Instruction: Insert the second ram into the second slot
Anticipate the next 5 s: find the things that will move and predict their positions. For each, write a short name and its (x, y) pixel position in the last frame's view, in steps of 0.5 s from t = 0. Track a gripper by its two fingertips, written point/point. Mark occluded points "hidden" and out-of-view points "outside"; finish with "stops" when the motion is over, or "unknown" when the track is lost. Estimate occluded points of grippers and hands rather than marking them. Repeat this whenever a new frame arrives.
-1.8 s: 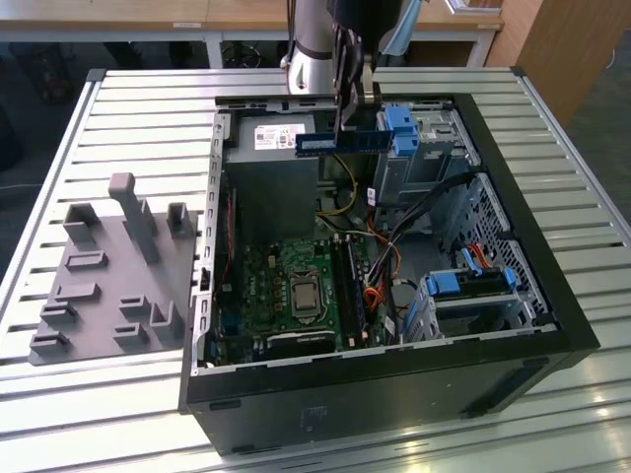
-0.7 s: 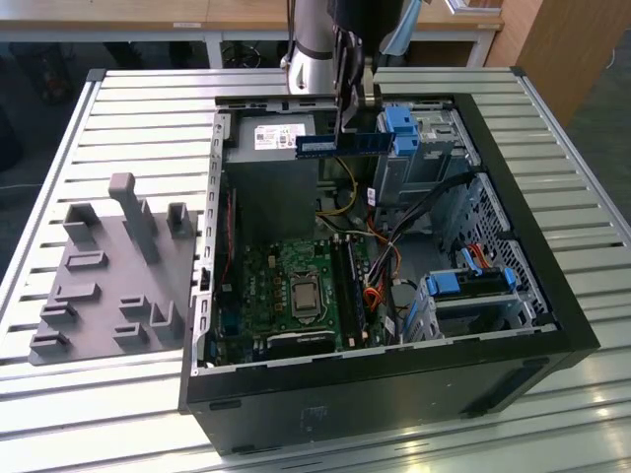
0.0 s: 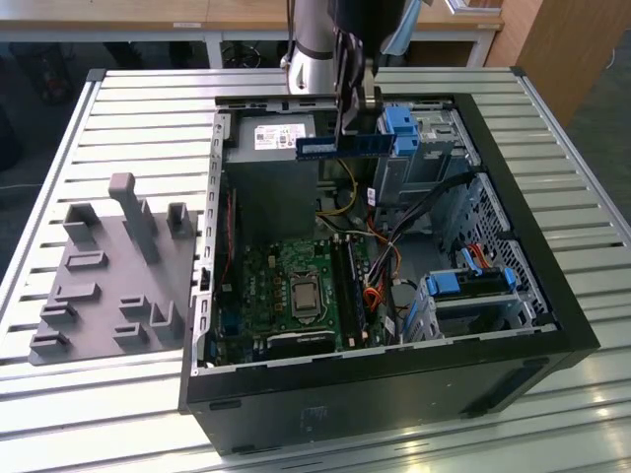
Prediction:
blue RAM stick: (345, 147) (345, 149) (346, 151) (347, 154) (347, 157) (348, 159) (348, 162) (348, 164) stops
black two-finger gripper: (346, 148)/(347, 144) (346, 150)/(347, 146) (347, 152)/(348, 148) (348, 155)/(349, 151) (348, 158)/(349, 154) (349, 160)/(349, 156) (349, 163)/(350, 159) (349, 165)/(350, 161) stops

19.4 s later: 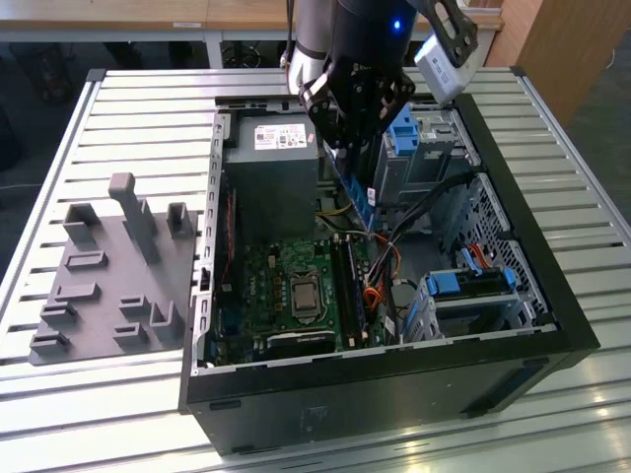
blue RAM stick: (349, 180) (349, 181) (348, 181) (348, 182) (347, 182) (346, 183) (345, 186) (345, 189) (346, 193) (347, 197) (348, 198)
black two-finger gripper: (343, 172)/(351, 170) (343, 172)/(351, 171) (343, 172)/(351, 171) (343, 172)/(351, 172) (343, 172)/(351, 172) (343, 173)/(351, 173) (343, 176)/(350, 176) (342, 179)/(350, 179) (342, 183)/(350, 183) (343, 187)/(351, 187) (344, 189)/(352, 189)

